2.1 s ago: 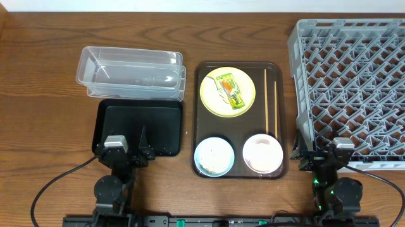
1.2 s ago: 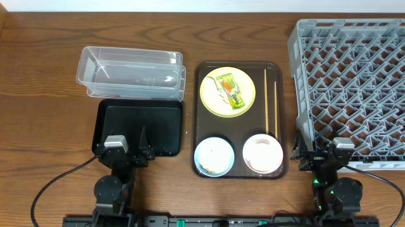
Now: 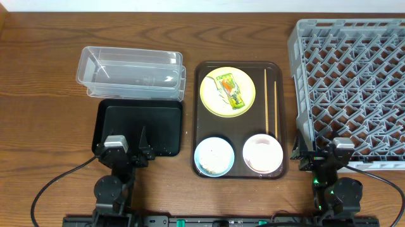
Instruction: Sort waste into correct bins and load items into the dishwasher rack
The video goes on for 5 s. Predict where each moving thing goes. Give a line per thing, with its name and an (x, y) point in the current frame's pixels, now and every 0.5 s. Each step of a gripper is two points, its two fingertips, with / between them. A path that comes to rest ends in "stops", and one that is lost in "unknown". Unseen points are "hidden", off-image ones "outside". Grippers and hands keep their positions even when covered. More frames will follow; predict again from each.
robot's left gripper: (115, 124)/(147, 125) (115, 124)/(147, 125) (115, 124)/(147, 125) (115, 124)/(147, 125) (115, 124)/(147, 125) (116, 124)/(148, 126) (138, 119)/(168, 133) (138, 113)/(168, 126) (152, 95)/(180, 102) (191, 121)/(210, 127) (223, 137)/(239, 142)
robot's right gripper: (299, 129)/(331, 131) (299, 129)/(331, 131) (299, 129)/(331, 131) (299, 129)/(331, 131) (299, 129)/(331, 131) (299, 129)/(331, 131) (288, 132)/(318, 130) (284, 134)/(314, 127) (282, 119)/(311, 120) (282, 119)/(308, 120) (286, 128)/(310, 130)

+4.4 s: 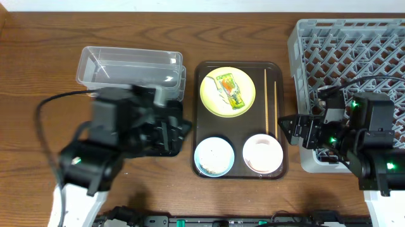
light blue bowl: (214, 156) (213, 156) (213, 156) (212, 154) (208, 142) (191, 126) (167, 117) (161, 115) (160, 117) (160, 117) (171, 125)
robot's left gripper: (179, 115)/(197, 120) (223, 133)/(240, 139) (233, 153)/(247, 155) (238, 158)/(242, 158) (238, 155)/(239, 155) (211, 118)/(212, 118) (168, 105)/(169, 105) (160, 104)/(160, 104) (158, 104)/(158, 104) (161, 107)/(161, 107) (167, 111)/(167, 111)
robot's right gripper: (280, 118)/(307, 120) (286, 128)/(310, 130) (286, 127)/(312, 130) stops

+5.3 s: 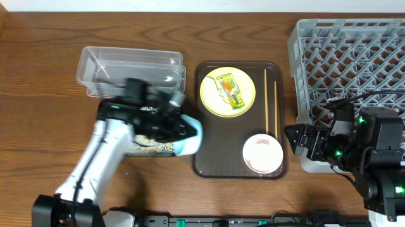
light blue bowl: (187, 135) (199, 140) (211, 145) (217, 150) stops
crumpled white tissue: (217, 92) (217, 92) (217, 92) hidden hidden hidden hidden hidden (149, 75) hidden hidden
green snack wrapper: (231, 91) (231, 91) (231, 91) (232, 91) (233, 91) (232, 91) (232, 91) (232, 91) (228, 95) (188, 84) (156, 77)
robot's left gripper: (201, 127)/(201, 127) (232, 145)/(236, 146) (220, 102)/(238, 106) (218, 86)/(234, 89) (224, 90)/(225, 90) (202, 53)/(202, 53) (170, 49)/(186, 47) (231, 78)/(245, 82) (236, 90)/(237, 90) (196, 39)/(196, 39) (157, 53)/(175, 51)

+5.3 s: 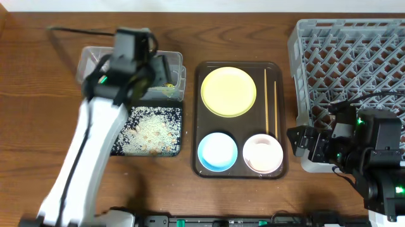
white cup: (263, 155) (263, 155) (263, 155) (263, 155) (263, 155) (263, 155) (250, 129) (240, 111) (241, 112) (261, 112) (295, 112)
robot's left gripper: (151, 59)/(173, 57) (124, 71)/(158, 72) (122, 71)/(159, 73) (187, 97)/(209, 99) (247, 137)/(262, 142) (260, 148)/(262, 149) (244, 118)/(244, 118) (228, 107)/(228, 107) (229, 108)/(229, 108) stops
robot's right gripper: (289, 130)/(320, 135) (291, 128)/(323, 133) (291, 128)/(323, 134) (292, 121)/(324, 126) (297, 129)/(330, 140) (301, 128)/(333, 142) (301, 124)/(333, 137) (264, 126)/(283, 106) (240, 129)/(244, 107) (239, 125)/(242, 107) (294, 122)/(310, 123)

